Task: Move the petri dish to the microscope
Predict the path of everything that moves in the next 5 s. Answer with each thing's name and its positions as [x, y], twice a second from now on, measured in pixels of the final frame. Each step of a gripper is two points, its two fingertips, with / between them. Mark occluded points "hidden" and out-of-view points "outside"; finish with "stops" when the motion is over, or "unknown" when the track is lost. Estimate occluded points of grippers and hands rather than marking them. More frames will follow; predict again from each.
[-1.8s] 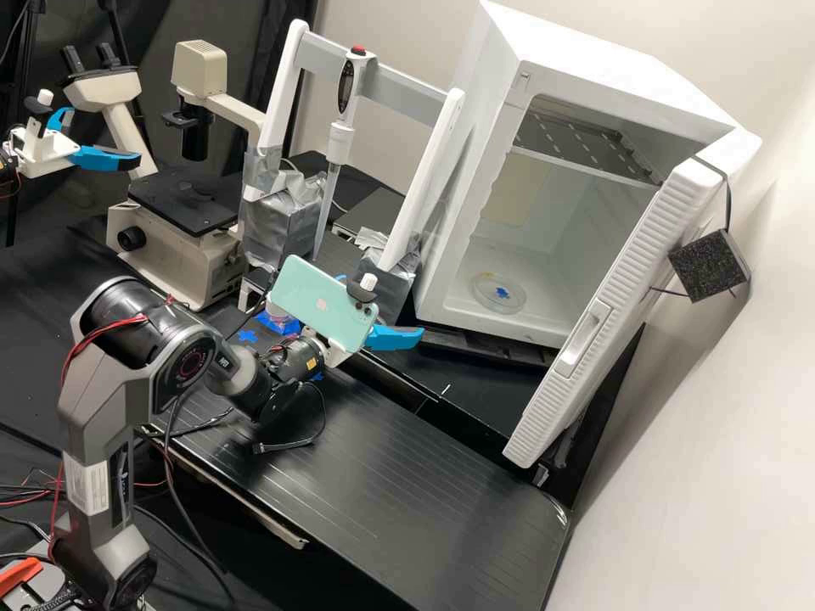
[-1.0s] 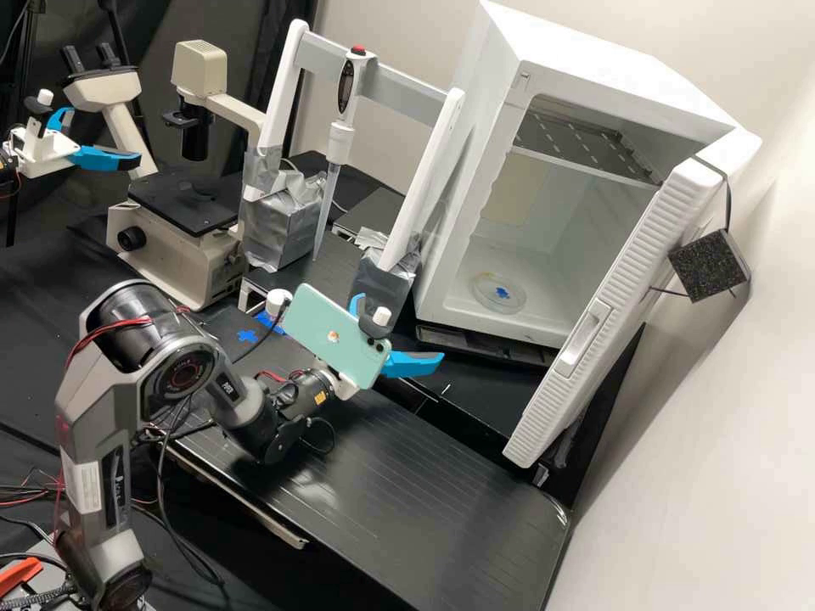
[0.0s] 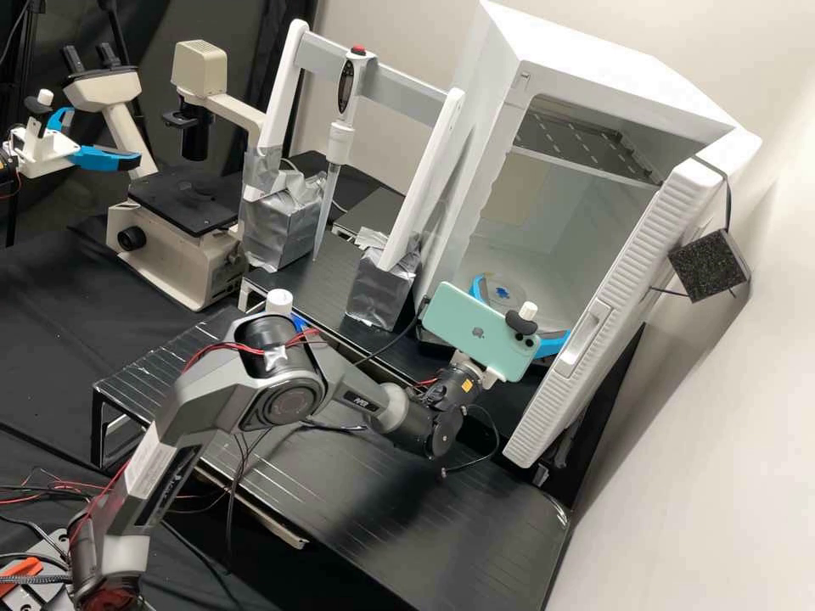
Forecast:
clear petri dish with blue mark: [499, 292] hidden hidden [499, 292] [499, 292] [499, 292] [500, 293] [506, 299] [508, 313] [494, 329] [459, 330]
robot's right gripper: [565, 339]/[476, 280] [567, 306]/[475, 257] [547, 295]/[456, 253] [542, 308]/[454, 269] [531, 298]/[474, 272] [532, 300]/[475, 274] [532, 302]/[474, 277] [539, 309]/[482, 283] [555, 327]/[496, 297] [540, 334]/[480, 301] [514, 369]/[451, 331]

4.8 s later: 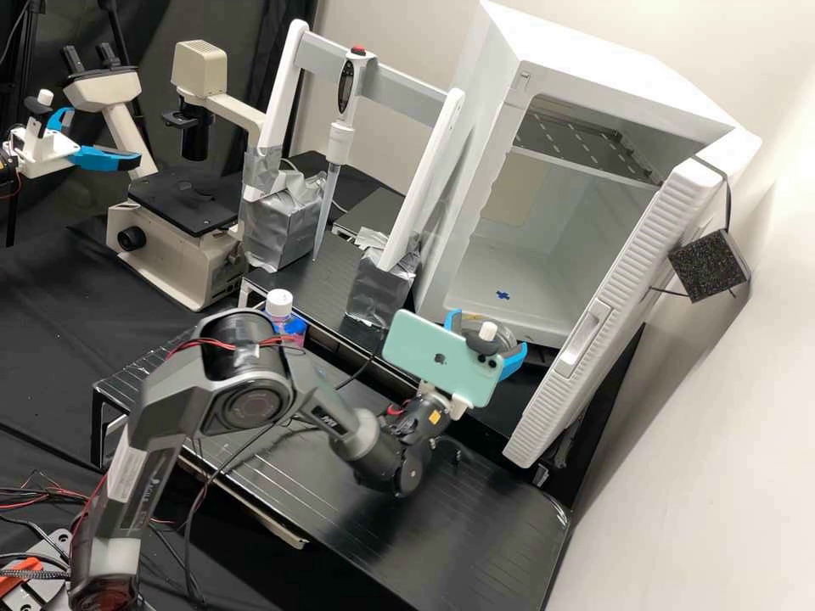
clear petri dish with blue mark: [486, 339] [417, 316] [337, 287] [232, 232] [191, 193] [174, 182] hidden hidden hidden hidden hidden
robot's right gripper: [522, 349]/[459, 315] [486, 377]/[422, 336] [384, 292]/[311, 267] [264, 228]/[179, 221] [235, 183]/[154, 176] [214, 174]/[138, 170] [202, 170]/[129, 166] [212, 168]/[144, 162] [225, 179]/[161, 172] stops

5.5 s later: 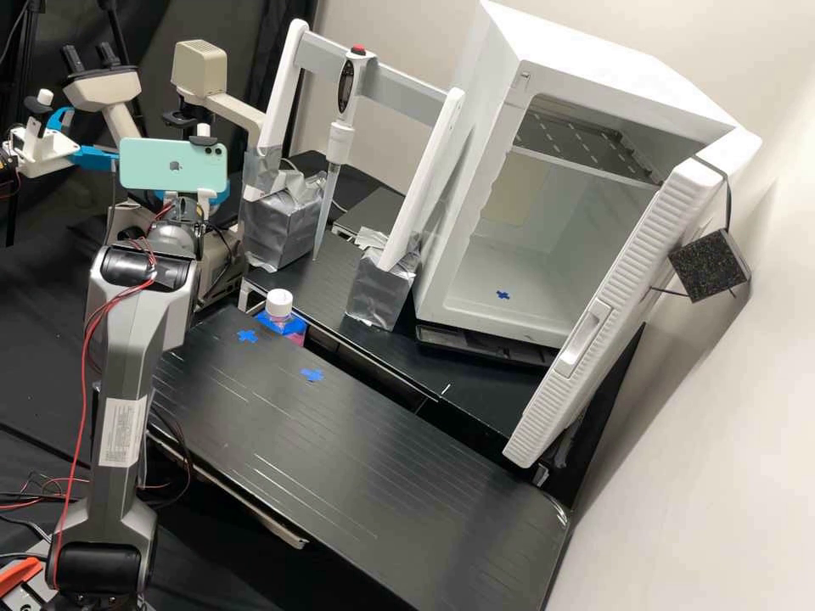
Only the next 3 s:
robot's right gripper: [225, 179]/[161, 171] [221, 178]/[156, 170] [232, 182]/[139, 171] [239, 184]/[140, 172] [238, 196]/[139, 184] [225, 166]/[111, 147] [275, 202]/[156, 164]

